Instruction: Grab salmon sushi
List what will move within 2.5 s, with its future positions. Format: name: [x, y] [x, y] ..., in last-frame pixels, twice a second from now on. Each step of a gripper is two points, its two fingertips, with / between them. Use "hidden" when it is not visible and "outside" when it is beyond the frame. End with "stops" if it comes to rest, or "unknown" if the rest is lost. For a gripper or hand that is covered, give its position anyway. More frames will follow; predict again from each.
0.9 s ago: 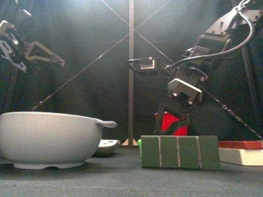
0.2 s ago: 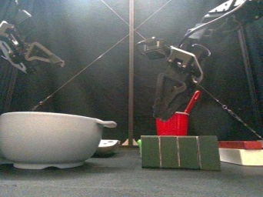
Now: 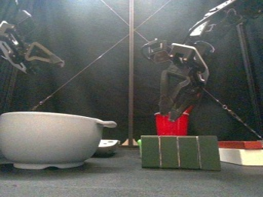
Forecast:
right gripper: [163, 114]/[172, 121] [188, 116]/[201, 125] [212, 127]/[230, 133] [222, 150]/[247, 150] [224, 158]/[250, 155] [227, 163]/[250, 157]

